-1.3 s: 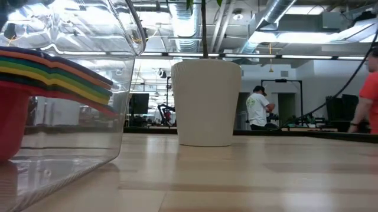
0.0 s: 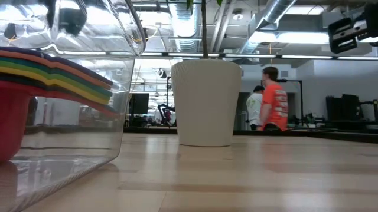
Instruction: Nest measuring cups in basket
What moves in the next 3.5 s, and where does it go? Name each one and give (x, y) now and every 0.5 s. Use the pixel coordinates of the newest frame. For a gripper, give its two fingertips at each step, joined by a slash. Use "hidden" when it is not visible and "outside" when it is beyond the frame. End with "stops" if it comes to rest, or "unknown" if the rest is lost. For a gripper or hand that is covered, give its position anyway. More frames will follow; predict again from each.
robot's left gripper: (105, 3)/(105, 3) (98, 35)/(97, 34) (101, 57)/(101, 56) (90, 62)/(90, 61) (88, 69)/(87, 69) stops
robot's right gripper: outside outside/(375, 2) outside/(370, 12) stops

